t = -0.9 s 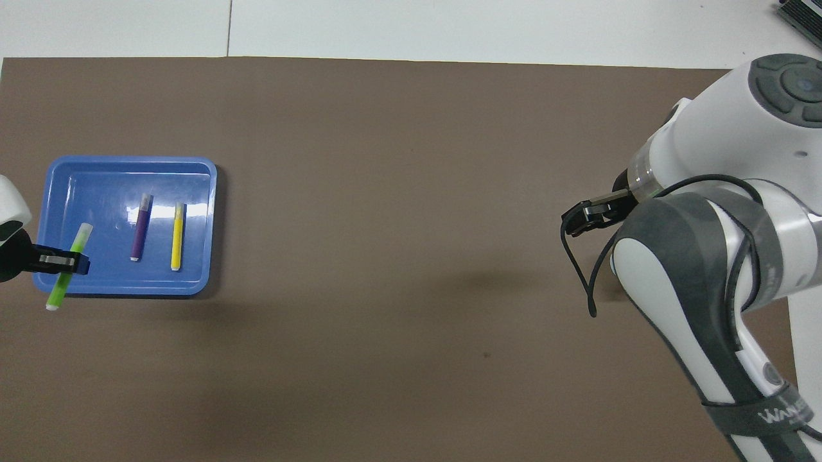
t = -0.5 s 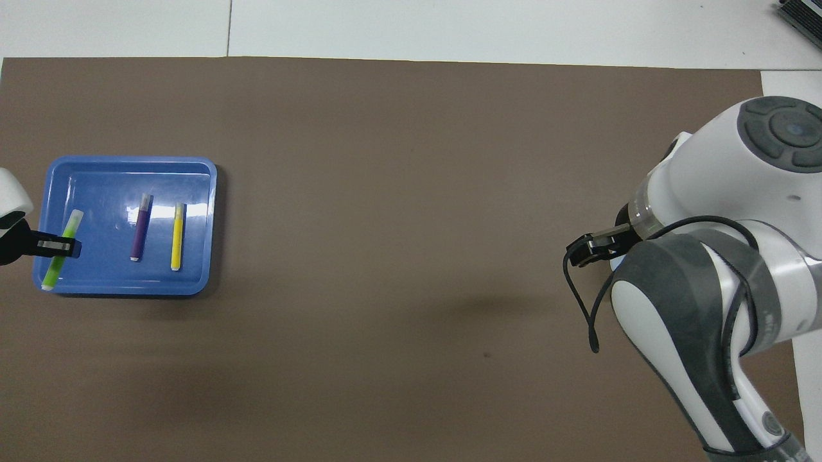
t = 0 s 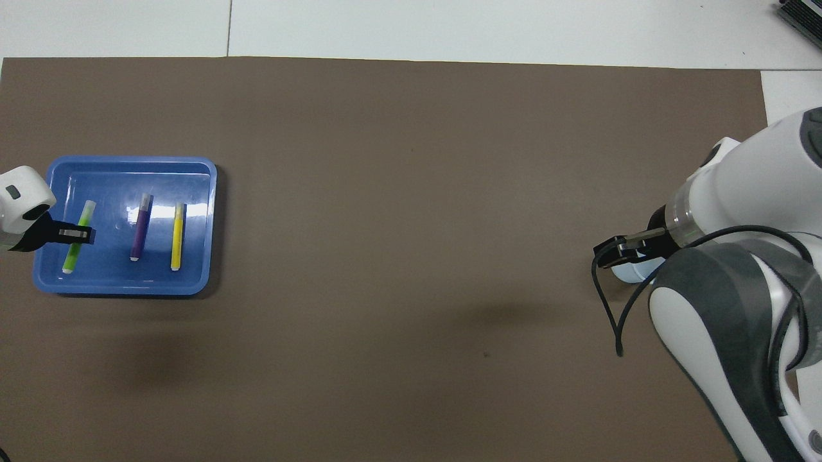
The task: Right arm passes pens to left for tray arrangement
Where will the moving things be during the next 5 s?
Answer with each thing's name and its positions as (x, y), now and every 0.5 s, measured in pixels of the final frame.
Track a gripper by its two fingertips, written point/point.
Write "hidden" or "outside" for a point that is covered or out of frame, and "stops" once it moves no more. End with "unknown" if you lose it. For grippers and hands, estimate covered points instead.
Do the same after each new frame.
green pen: (80, 236) (94, 230) stops
robot's left gripper: (89, 236)/(80, 235) (103, 229)/(95, 228) (103, 226)/(93, 225) (112, 226)/(78, 221) (112, 225)/(74, 219) (98, 213)/(54, 206) (95, 196)/(38, 191) (91, 184)/(28, 185) (100, 197)/(30, 196) (93, 190)/(19, 187) (90, 197)/(18, 195)
robot's right gripper: (667, 251)/(607, 261) (680, 228)/(618, 236) (704, 229)/(641, 234) (725, 230)/(657, 236) (748, 229)/(680, 231) (761, 226)/(691, 227) (754, 207)/(685, 208) stops

